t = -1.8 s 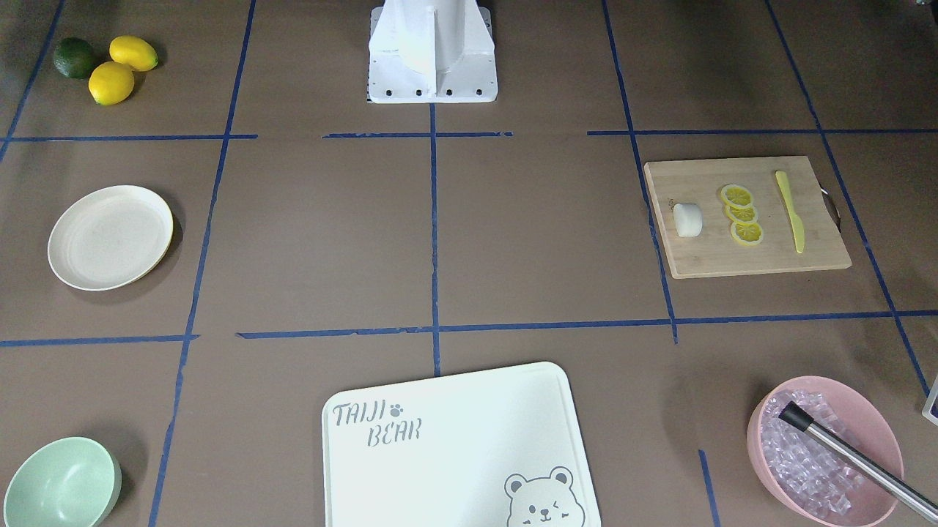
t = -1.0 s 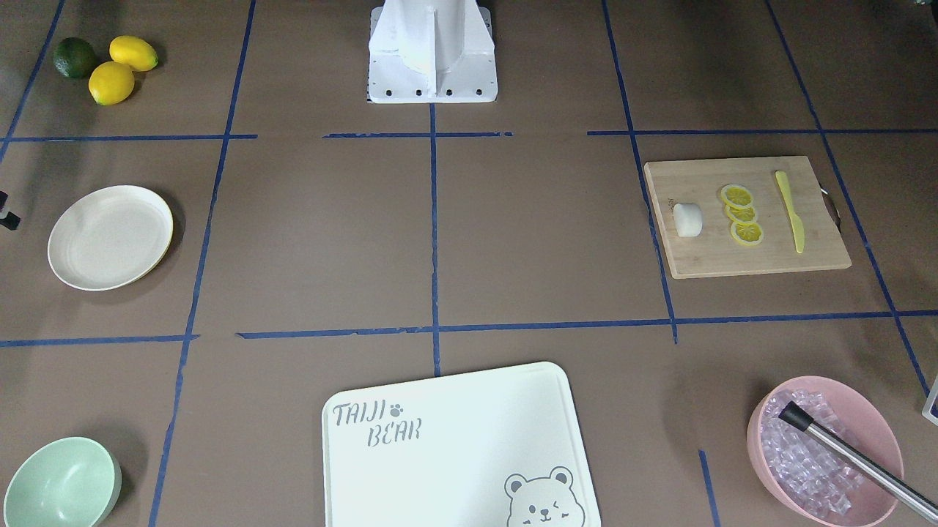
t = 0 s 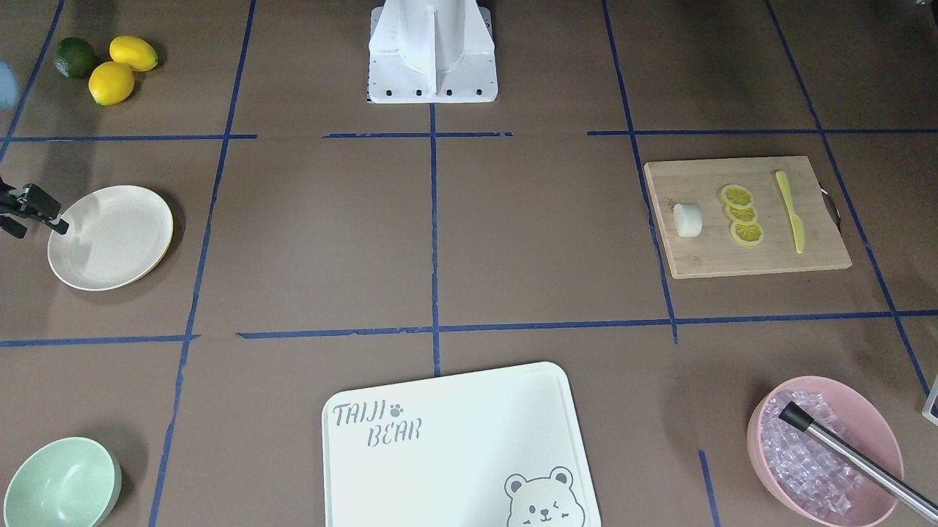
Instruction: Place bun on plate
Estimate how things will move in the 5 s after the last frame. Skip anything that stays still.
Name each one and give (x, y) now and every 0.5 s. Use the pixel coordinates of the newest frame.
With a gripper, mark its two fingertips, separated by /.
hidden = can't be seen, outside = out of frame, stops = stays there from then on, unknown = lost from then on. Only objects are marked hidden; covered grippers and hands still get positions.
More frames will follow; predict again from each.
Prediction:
round white plate: (110, 237) (110, 237) (171, 245) (241, 254) (314, 261) (431, 248) (443, 244) (450, 240) stops
robot's right gripper: (65, 231)/(26, 235) (70, 237)/(43, 240) (63, 238)/(61, 239) (116, 249)/(114, 249) (255, 262)/(253, 262) (381, 243)/(378, 243) (399, 229)/(396, 229) (390, 236)/(376, 236) (319, 262)/(266, 259) (67, 299)/outside outside

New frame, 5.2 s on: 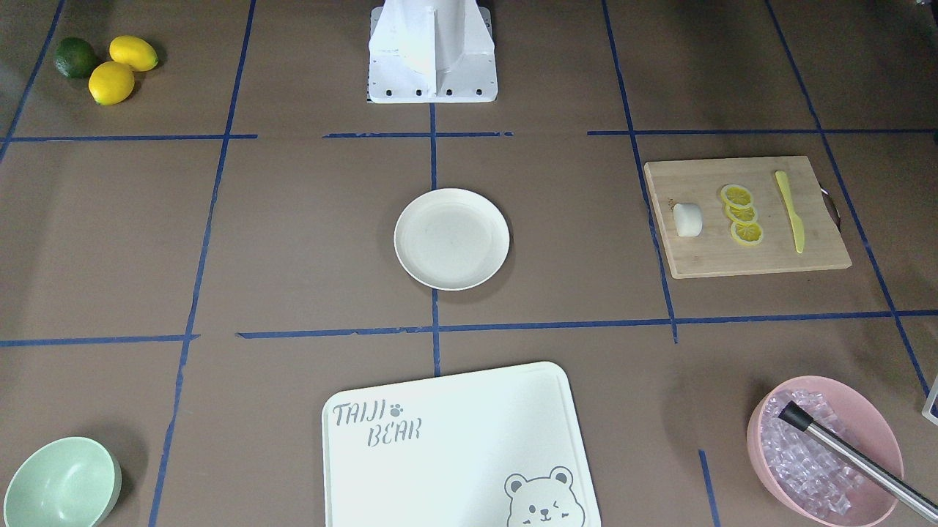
small white bun: (687, 220) (687, 220) (687, 220) (687, 220) (687, 220) (687, 220) (651, 215) (557, 203) (463, 191) hidden hidden
robot's left gripper: outside/(937, 145) (934, 175)/(878, 158) (777, 187)/(723, 180) (732, 218)/(682, 213) (723, 232)/(676, 227) (705, 231)/(677, 228) (689, 227)/(685, 227) (648, 206)/(644, 205) (497, 210)/(493, 211) (436, 241)/(433, 242) (443, 241)/(420, 243)

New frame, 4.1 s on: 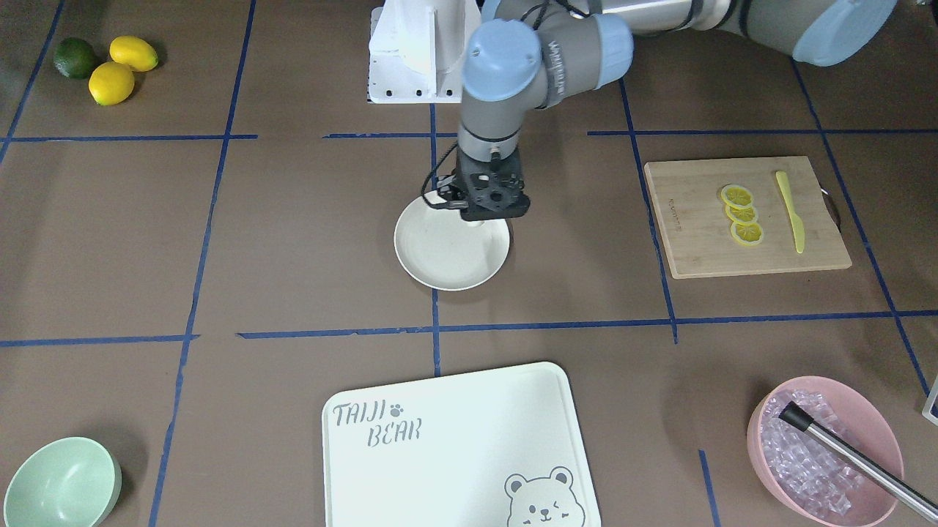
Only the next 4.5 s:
small white bun: (450, 189) hidden hidden (451, 234) stops
robot's left gripper: (477, 216)/(474, 216) (436, 242)/(432, 242) (445, 240)/(417, 243) (457, 237)/(405, 239) (536, 230)/(482, 227) (728, 222)/(668, 211) outside/(895, 180) outside outside outside

